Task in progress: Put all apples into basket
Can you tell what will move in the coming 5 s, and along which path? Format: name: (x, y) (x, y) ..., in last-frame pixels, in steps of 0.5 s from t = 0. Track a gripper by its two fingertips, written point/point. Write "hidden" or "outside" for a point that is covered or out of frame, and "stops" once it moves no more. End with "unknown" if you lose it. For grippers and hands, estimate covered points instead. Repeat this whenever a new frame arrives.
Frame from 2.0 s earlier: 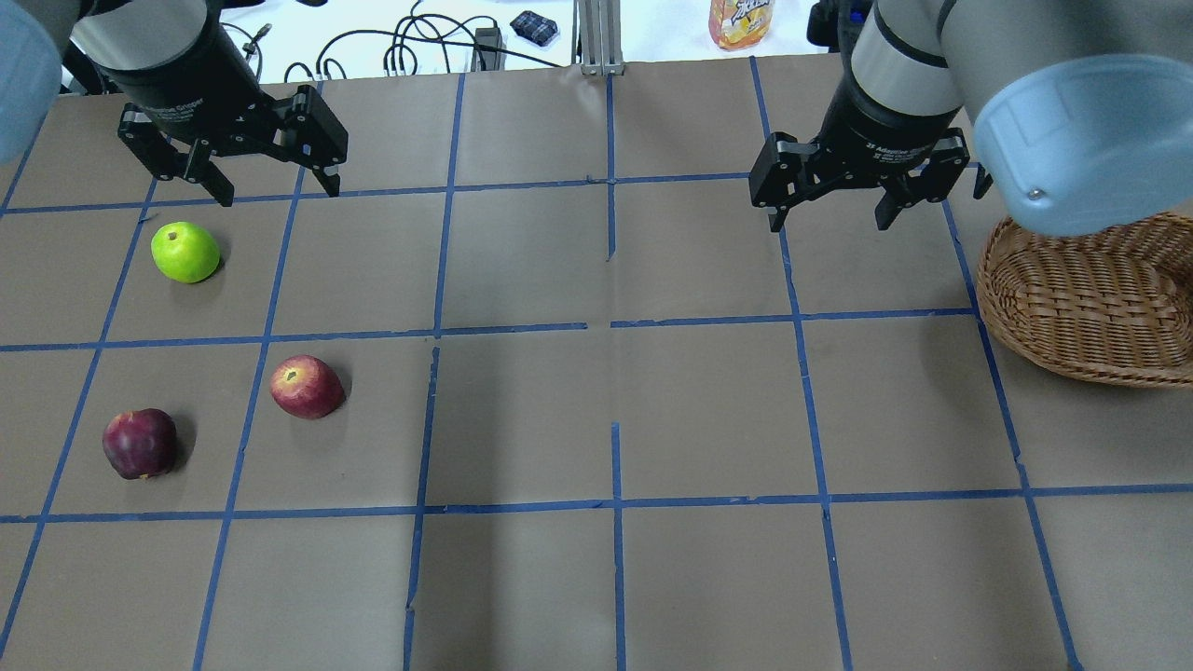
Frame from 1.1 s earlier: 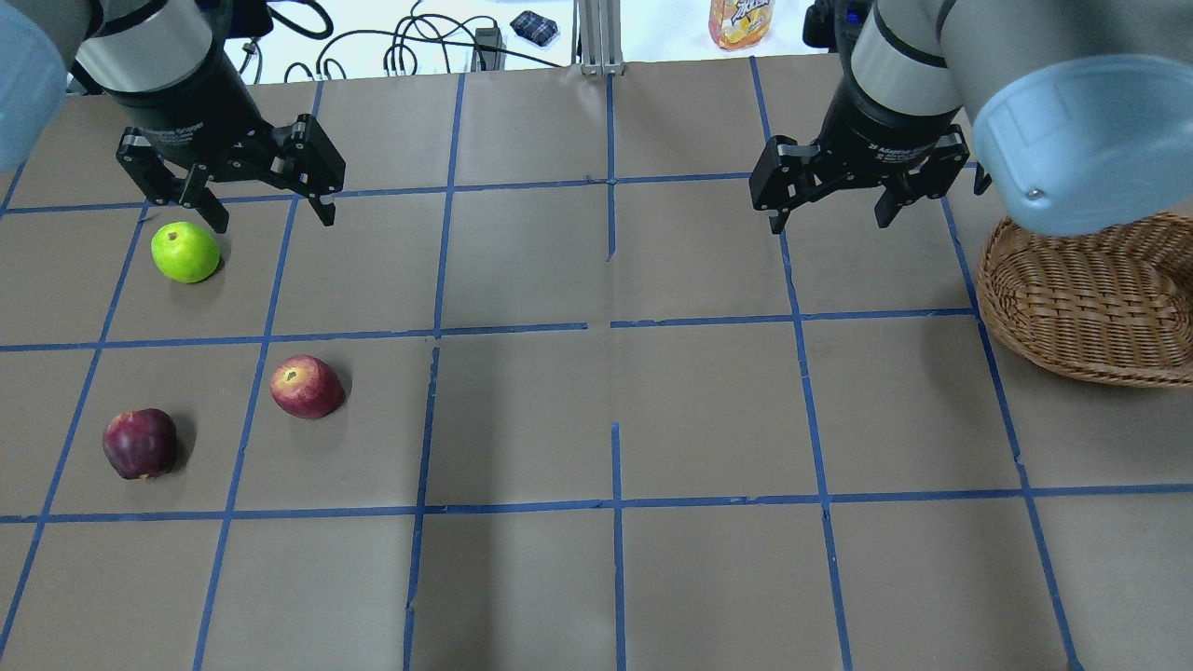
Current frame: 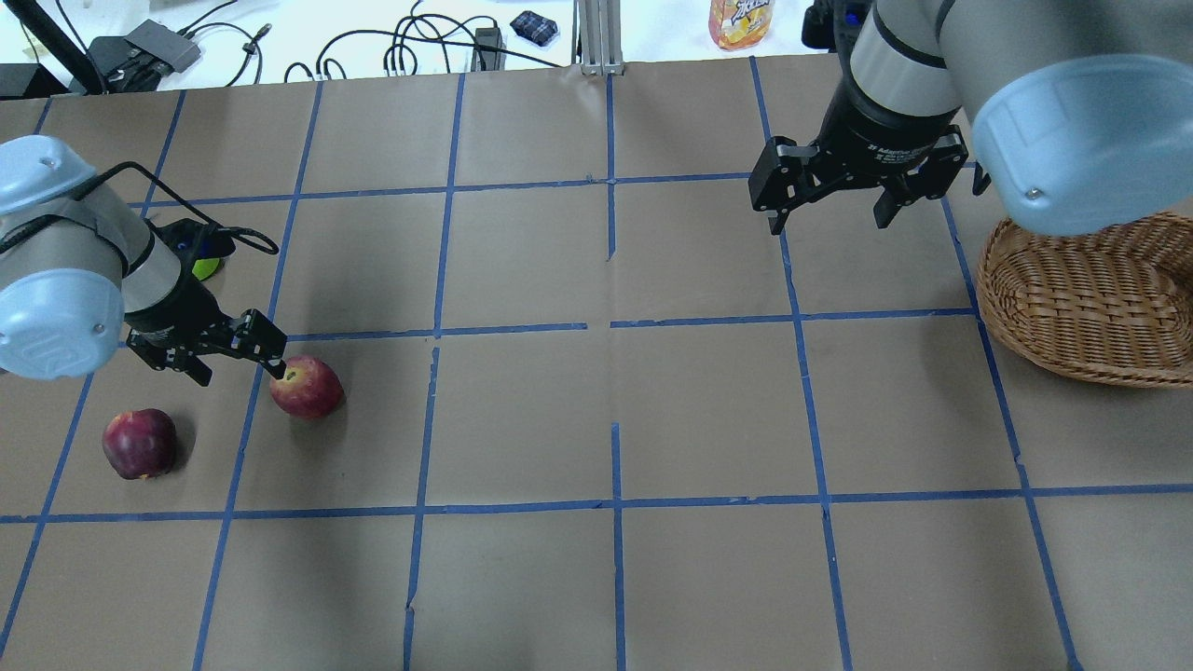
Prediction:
red apple: (306, 388) (306, 388) (306, 388) (307, 387) (381, 355) (560, 309) (612, 309) stops
robot's left gripper: (211, 378)/(280, 372) (253, 390)/(315, 380) (272, 393)/(330, 382) (282, 389)/(334, 378) (350, 361)/(401, 344) (540, 316)/(592, 292) (591, 318)/(641, 299) (522, 276)/(586, 258) (304, 275)/(375, 265) (148, 351)/(223, 344) (67, 424)/(139, 414)
robot's right gripper: (777, 226)/(874, 221) (777, 225)/(874, 220) (777, 225)/(874, 220) (777, 222)/(874, 217) (777, 222)/(874, 217) (777, 222)/(874, 217) (776, 223)/(873, 217) (768, 223)/(863, 217) (663, 229)/(740, 228) (587, 272)/(655, 277) (581, 305)/(643, 307)

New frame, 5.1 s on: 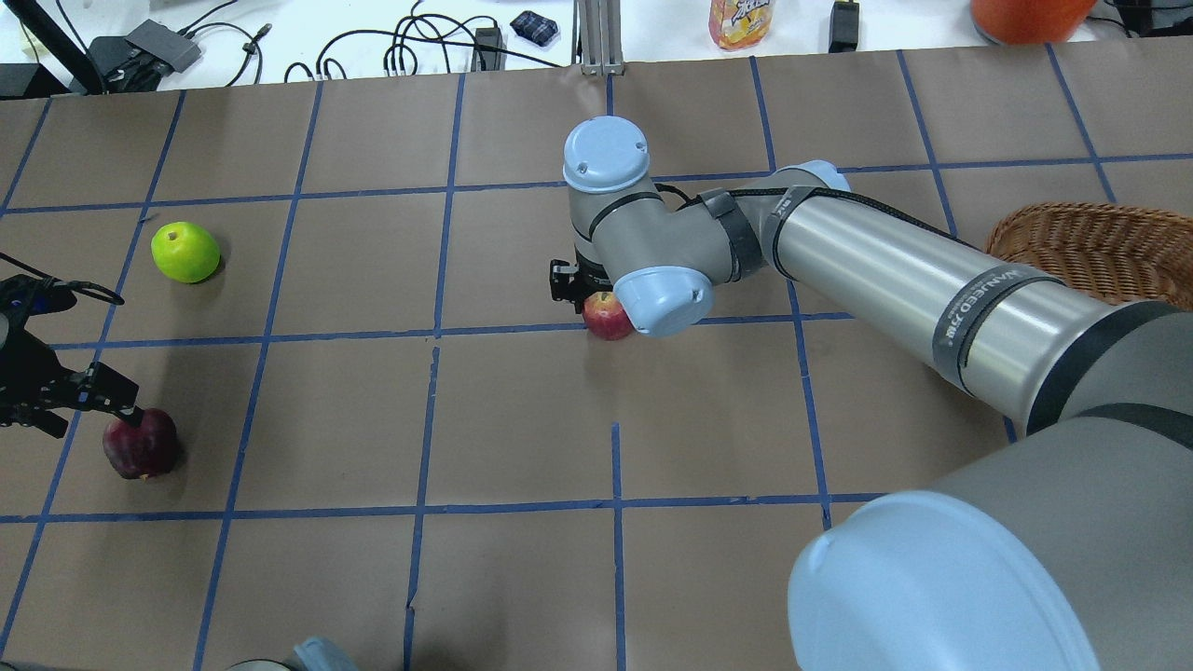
red apple: (611, 309) (659, 294) (898, 222) (1043, 228) (1146, 243) (1117, 265) stops
dark purple-red apple: (142, 444) (142, 444) (146, 440) (181, 406) (247, 364) (416, 303) (554, 281) (591, 285) (605, 284) (628, 288) (631, 289)
robot's left gripper: (67, 430)/(138, 419) (99, 427)/(164, 415) (118, 435)/(179, 423) (124, 432)/(179, 423) (231, 349)/(287, 343) (428, 283)/(482, 267) (542, 277)/(595, 259) (558, 283)/(618, 265) (440, 235)/(502, 217) (221, 229)/(283, 221) (128, 229)/(189, 234)
robot's right gripper: (582, 306)/(642, 308) (637, 275)/(695, 273) (874, 223)/(934, 214) (1071, 225)/(1125, 206) (1143, 244)/(1191, 224) (1146, 247)/outside (1083, 234)/(1141, 210) (864, 226)/(933, 208) (713, 235)/(785, 230) (587, 249)/(656, 252) (583, 254)/(650, 255)

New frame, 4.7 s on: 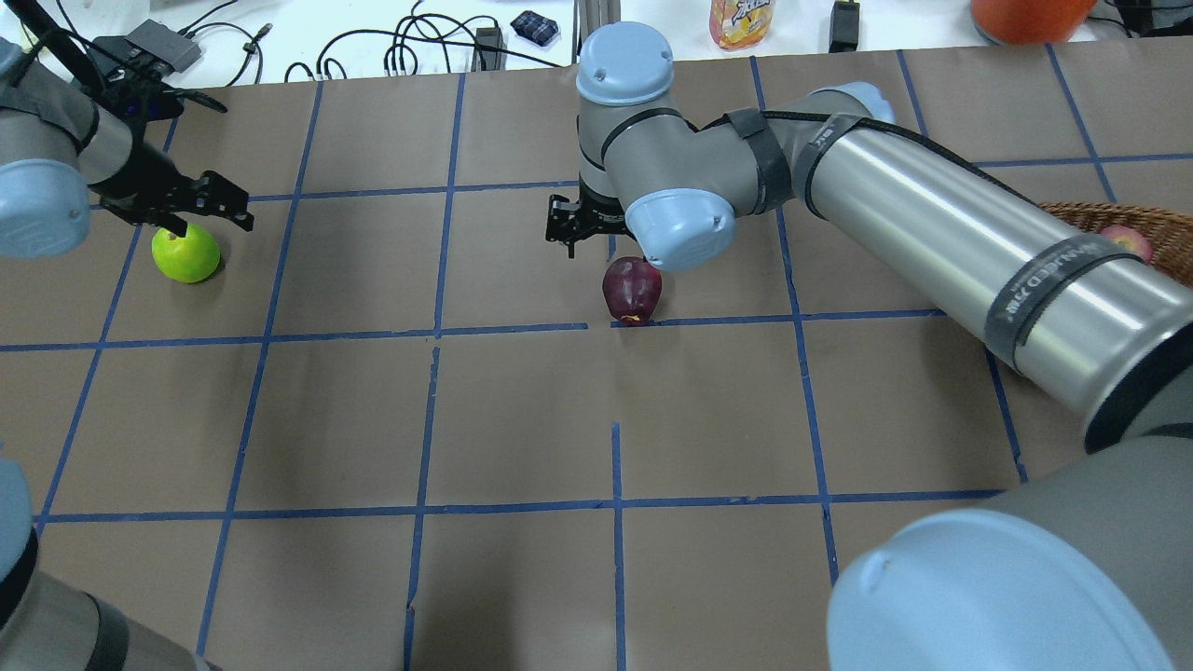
dark purple-red apple: (632, 289) (629, 289) (623, 291) (625, 291) (676, 280) (893, 257) (1057, 259) (1065, 284) (1066, 279) (1066, 276) hidden
green apple: (185, 252) (185, 252) (185, 252) (188, 252) (192, 253) (199, 252) (311, 223) (507, 231) (566, 275) (604, 304) (604, 304)
robot's left gripper: (157, 232)/(219, 231) (125, 220)/(185, 226) (139, 224)/(196, 229) (160, 241)/(214, 244) (171, 257)/(224, 259) (185, 254)/(235, 252) (333, 222)/(388, 216) (514, 235)/(573, 223) (574, 291)/(631, 278) (543, 265)/(606, 246) (377, 180)/(455, 159)
robot's right gripper: (572, 254)/(640, 257) (589, 255)/(655, 258) (595, 277)/(658, 284) (601, 286)/(659, 292) (674, 254)/(735, 253) (913, 260)/(975, 245) (1043, 270)/(1098, 252) (1043, 272)/(1106, 251) (937, 269)/(1005, 252) (768, 276)/(841, 272) (645, 281)/(716, 286)

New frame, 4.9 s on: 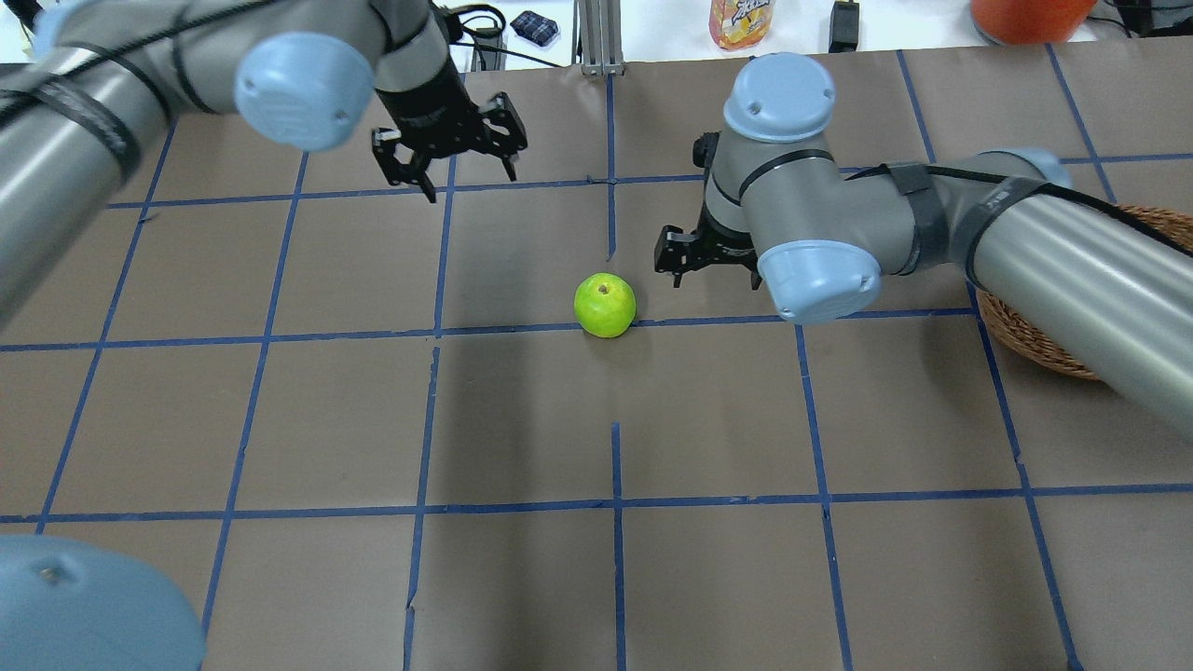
green apple: (604, 304) (603, 306) (602, 307) (638, 288) (680, 266) (847, 252) (1020, 238) (1152, 240) (1159, 291) (1158, 337) (1085, 328)
robot's left gripper: (435, 198)/(507, 177) (231, 153)/(328, 140) (214, 180)/(318, 164) (233, 217)/(333, 201) (210, 230)/(314, 217) (230, 214)/(330, 198) (258, 223)/(354, 201) (244, 225)/(342, 205) stops
robot's right gripper: (680, 280)/(751, 282) (587, 286)/(655, 291) (576, 292)/(640, 296) (578, 296)/(638, 298) (644, 259)/(707, 258) (865, 232)/(931, 216) (1067, 225)/(1124, 201) (1153, 236)/outside (1191, 251)/outside outside (1143, 213)/outside

